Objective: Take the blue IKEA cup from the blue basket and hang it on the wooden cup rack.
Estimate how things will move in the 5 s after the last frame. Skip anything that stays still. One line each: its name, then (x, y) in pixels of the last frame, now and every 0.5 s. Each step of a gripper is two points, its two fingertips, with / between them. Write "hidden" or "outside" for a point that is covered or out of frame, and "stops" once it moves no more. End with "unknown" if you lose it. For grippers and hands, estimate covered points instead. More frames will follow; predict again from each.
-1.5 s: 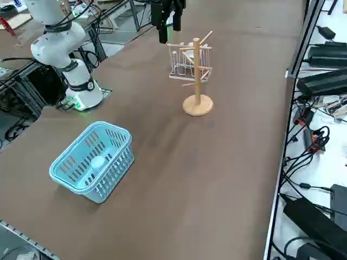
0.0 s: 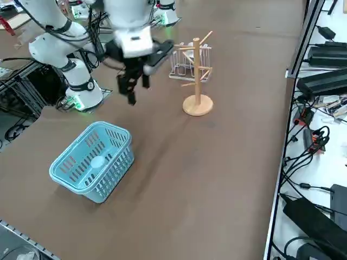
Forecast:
light blue cup: (100, 167) (100, 167) (100, 167) (100, 167) (100, 167) (100, 167) (100, 167) (100, 167) (99, 168) (99, 161) (99, 146)
gripper: (132, 103)/(147, 87) (103, 134)/(117, 117) (93, 152)/(105, 134) (93, 170)/(104, 151) (95, 175)/(105, 156) (94, 175)/(104, 156) (94, 175)/(104, 156) (92, 176)/(102, 156) (91, 175)/(101, 157) (92, 174)/(101, 158) (92, 169)/(100, 152)

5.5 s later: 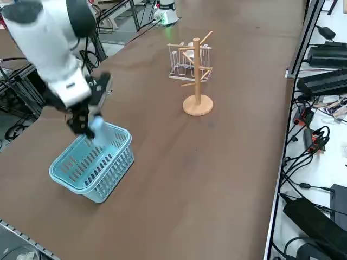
light blue cup: (99, 132) (129, 90) (160, 49) (178, 32) (183, 40) (188, 48) (191, 50) (192, 51) (188, 53) (185, 56) (185, 56)
gripper: (93, 135)/(100, 117) (127, 77)/(127, 57) (160, 40)/(155, 19) (181, 49)/(174, 27) (186, 56)/(178, 35) (188, 57)/(180, 37) (190, 58)/(182, 38) (193, 59)/(184, 40) (194, 61)/(184, 40) (196, 60)/(185, 38) (186, 55)/(178, 32)

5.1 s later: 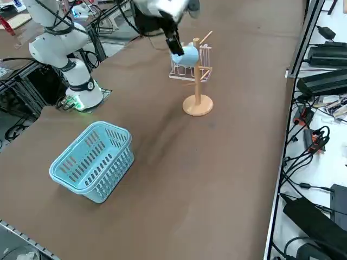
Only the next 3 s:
gripper: (181, 54)/(175, 30) (166, 53)/(166, 31) (158, 54)/(165, 36) (157, 47)/(172, 33) (158, 42)/(175, 29) (151, 34)/(167, 23) (150, 36)/(166, 24)

